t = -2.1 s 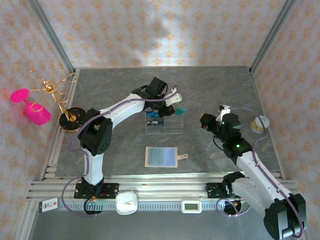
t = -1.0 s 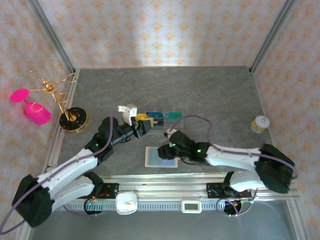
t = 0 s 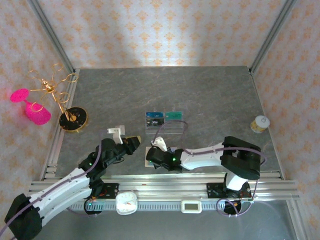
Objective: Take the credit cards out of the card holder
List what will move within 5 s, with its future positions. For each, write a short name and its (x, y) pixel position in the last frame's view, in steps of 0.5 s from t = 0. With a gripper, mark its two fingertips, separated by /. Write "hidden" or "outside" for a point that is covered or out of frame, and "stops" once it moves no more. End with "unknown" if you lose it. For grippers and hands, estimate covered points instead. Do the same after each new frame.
robot's left gripper: (137, 137)/(140, 137) (150, 150)/(150, 150) (167, 156)/(167, 156) (160, 146)/(160, 146) (152, 154)/(154, 155) (151, 155)/(152, 155) (151, 154)/(152, 154) (155, 154)/(155, 154) stops
robot's right gripper: (158, 154)/(158, 154) (159, 153)/(159, 153) (167, 147)/(173, 146) (169, 148)/(173, 148) (158, 155)/(162, 155) (157, 156)/(161, 156) (160, 154)/(164, 153) (160, 155)/(163, 155) (162, 154)/(166, 154) (159, 156)/(162, 156) (162, 156)/(162, 156)

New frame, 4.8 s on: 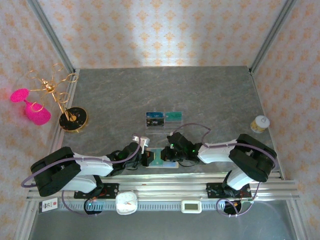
green credit card: (158, 157) (160, 157) (162, 157) (163, 157) (159, 157) (163, 158) (165, 159) (165, 159) (171, 152) (170, 141) (167, 130)
robot's left gripper: (154, 155)/(154, 155) (154, 156)/(154, 156) (160, 152)/(160, 152) (157, 153)/(157, 153) (155, 156)/(155, 156) (156, 156)/(156, 156) (160, 156)/(160, 156) (162, 156)/(162, 156) (159, 152)/(161, 152) (158, 139)/(162, 141) (155, 129)/(158, 131)
robot's right gripper: (161, 156)/(162, 156) (166, 155)/(166, 155) (171, 157)/(171, 157) (168, 155)/(168, 155) (163, 157)/(163, 157) (168, 157)/(168, 157) (170, 159)/(170, 159) (167, 158)/(170, 158) (175, 151)/(175, 151) (174, 141)/(174, 141) (171, 130)/(171, 130)

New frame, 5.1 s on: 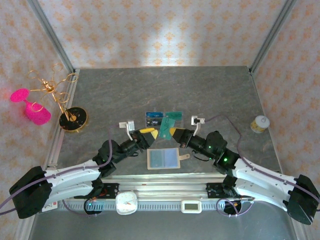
green credit card: (166, 128) (158, 125) (164, 121) (169, 118) (174, 114) (175, 113) (175, 115) stops
robot's left gripper: (155, 129)/(157, 131) (153, 127)/(154, 128) (151, 126)/(151, 126) (168, 115)/(168, 115) (173, 114)/(173, 114) (175, 110)/(175, 110) (175, 112)/(175, 112) (175, 113)/(175, 113) (175, 110)/(175, 110) (174, 106)/(175, 110) (160, 103)/(165, 108)
robot's right gripper: (171, 129)/(171, 129) (163, 125)/(163, 125) (159, 127)/(159, 127) (190, 120)/(191, 120) (197, 123)/(197, 123) (200, 119)/(200, 119) (199, 118)/(199, 118) (199, 117)/(199, 117) (198, 117)/(198, 117) (195, 117)/(198, 118) (164, 144)/(170, 142)

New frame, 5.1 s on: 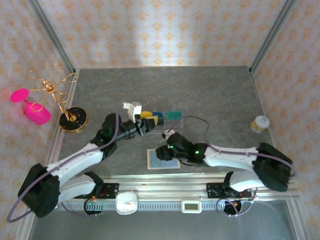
robot's left gripper: (152, 113)/(157, 117) (134, 127)/(139, 128) (144, 143)/(146, 143) (136, 142)/(141, 141) (147, 151)/(147, 151) (160, 154)/(160, 154) (168, 153)/(168, 153) (150, 156)/(152, 156) (149, 157)/(151, 157) (149, 156)/(151, 157) (152, 156)/(152, 156)
robot's right gripper: (158, 151)/(164, 148) (153, 158)/(157, 155) (158, 153)/(158, 153) (151, 158)/(156, 156) (157, 157)/(157, 157) (160, 152)/(165, 150) (170, 151)/(175, 151) (156, 157)/(160, 156) (155, 161)/(159, 160) (156, 159)/(161, 159) (158, 155)/(162, 154)

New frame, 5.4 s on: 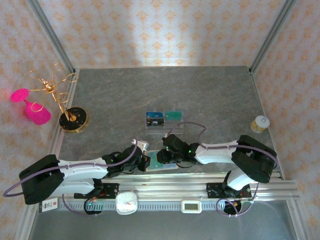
beige card holder: (162, 160) (163, 160) (164, 160) (166, 160) (167, 160) (169, 161) (171, 162) (172, 162) (175, 163) stops
green credit card: (156, 160) (158, 160) (159, 160) (162, 160) (164, 160) (167, 160) (169, 161) (171, 161) (174, 162) (175, 162) (174, 156)
robot's left gripper: (150, 159)/(150, 159) (151, 160)/(151, 160) (150, 160)/(150, 160) (159, 157)/(159, 157) (159, 159)/(159, 159) (159, 159)/(159, 159) (165, 154)/(165, 154) (164, 156)/(164, 156) (170, 156)/(170, 156) (170, 159)/(170, 159) (170, 159)/(170, 159)
robot's right gripper: (158, 158)/(162, 157) (161, 158)/(161, 158) (165, 158)/(165, 158) (169, 158)/(169, 158) (170, 158)/(170, 158) (174, 159)/(174, 159) (173, 160)/(173, 160) (177, 159)/(177, 159) (181, 161)/(181, 161) (179, 160)/(182, 160) (182, 158)/(182, 158)

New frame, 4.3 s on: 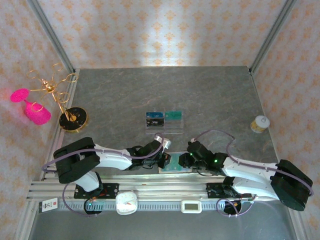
green credit card: (175, 162) (175, 161) (172, 148) (168, 135) (165, 121) (157, 118) (152, 119) (164, 111) (174, 111) (176, 114) (175, 115)
robot's left gripper: (171, 158)/(171, 158) (170, 159)/(170, 159) (169, 159)/(169, 159) (155, 132)/(159, 133) (150, 126)/(152, 128) (149, 124)/(151, 126) (148, 124)/(148, 124) (164, 113)/(164, 113) (172, 110)/(172, 110) (174, 112)/(174, 112) (174, 113)/(174, 113)
robot's right gripper: (180, 160)/(182, 161) (179, 160)/(179, 160) (187, 156)/(187, 156) (179, 136)/(179, 136) (170, 121)/(170, 121) (161, 117)/(161, 117) (156, 121)/(156, 121) (190, 120)/(191, 121) (199, 123)/(199, 124) (202, 122)/(202, 122) (201, 120)/(202, 120)

